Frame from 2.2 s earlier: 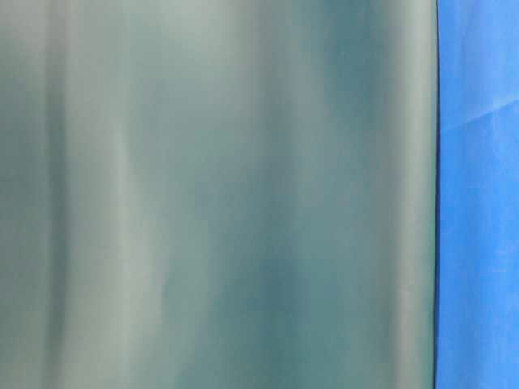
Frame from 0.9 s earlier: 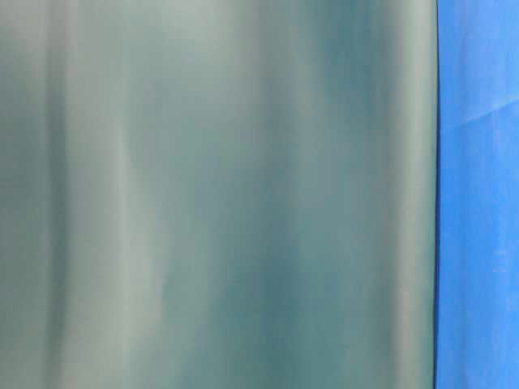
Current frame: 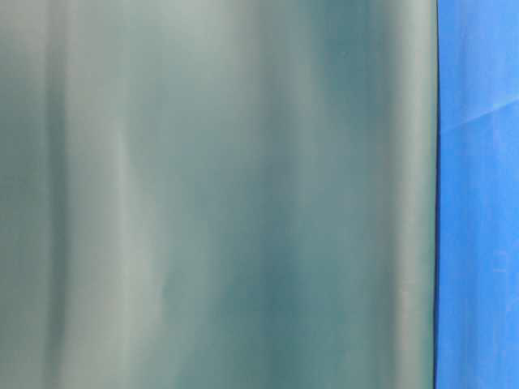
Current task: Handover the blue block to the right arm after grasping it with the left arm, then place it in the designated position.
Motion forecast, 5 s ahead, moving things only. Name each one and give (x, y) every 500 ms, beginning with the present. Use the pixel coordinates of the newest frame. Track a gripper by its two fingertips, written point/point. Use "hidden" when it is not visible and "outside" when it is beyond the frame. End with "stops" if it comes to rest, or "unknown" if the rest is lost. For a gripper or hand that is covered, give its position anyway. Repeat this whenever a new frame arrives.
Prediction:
left gripper: outside (182, 305)/(208, 280) (206, 174)/(228, 173) (264, 95)/(272, 107) (364, 114)/(356, 119) (424, 133)/(414, 137) (426, 135)/(415, 139) (427, 138)/(416, 141) (442, 129)/(432, 134) outside outside

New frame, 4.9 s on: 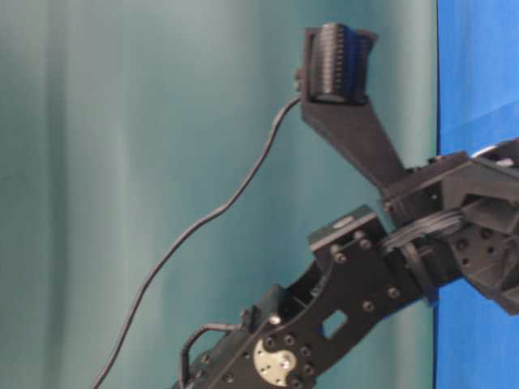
blue block: hidden hidden hidden hidden (369, 168) (343, 172) (326, 175) (325, 175) (324, 174) (279, 179) (184, 207)
left gripper: outside outside outside outside (412, 167)/(404, 173) (384, 171)/(383, 178) (365, 174)/(368, 182) (364, 173)/(368, 181) (363, 173)/(367, 181) (317, 173)/(318, 180) (207, 195)/(227, 194)

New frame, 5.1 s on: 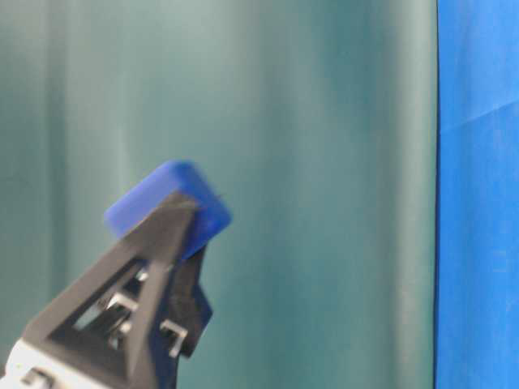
blue block: (167, 212) (141, 278) stops
left gripper: (187, 199)/(211, 197) (148, 264)/(178, 250) stops
right gripper: outside outside outside outside outside outside outside outside (109, 40)/(212, 12) (95, 205)/(200, 177) (98, 249)/(201, 222)

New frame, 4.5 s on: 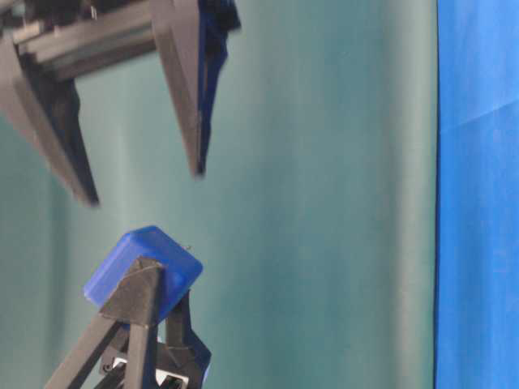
blue block: (144, 276) (141, 276) (139, 276) (140, 276) (148, 275) (148, 228) (135, 120) (130, 96) (127, 96) stops
left gripper: (150, 262)/(180, 249) (148, 262)/(179, 249) (147, 262)/(178, 249) (145, 263)/(177, 249) (142, 265)/(179, 251) (137, 273)/(178, 257) (136, 290)/(174, 267) (137, 290)/(173, 267) stops
right gripper: (95, 203)/(200, 175) (98, 247)/(201, 220) (102, 290)/(202, 265) (106, 315)/(205, 291) (113, 311)/(212, 287) (117, 266)/(212, 239) (114, 165)/(197, 132) (116, 144)/(190, 105) (126, 126)/(162, 106) (132, 113)/(139, 108) (132, 113)/(139, 108)

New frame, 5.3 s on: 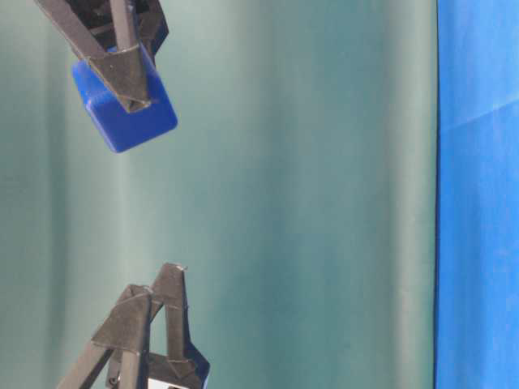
blue block: (125, 97) (127, 97) (157, 87) (222, 47) (232, 41) (240, 43) hidden hidden hidden hidden hidden
right gripper: (132, 113)/(139, 108) (134, 112)/(142, 107) (154, 90)/(176, 95) (202, 49)/(250, 43) (209, 43)/(262, 35) (216, 47)/(273, 37) outside outside outside outside outside

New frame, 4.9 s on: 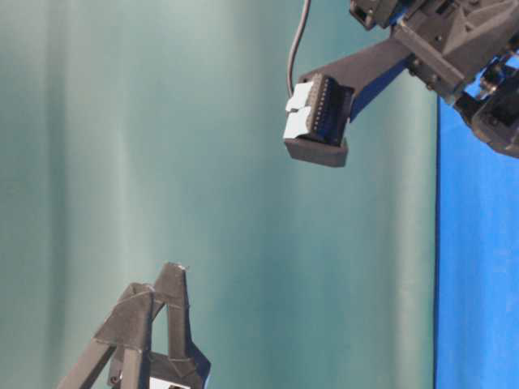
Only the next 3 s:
right gripper: outside outside outside (245, 125)/(240, 96) (201, 103)/(188, 73) (178, 67)/(158, 29) (186, 49)/(166, 9)

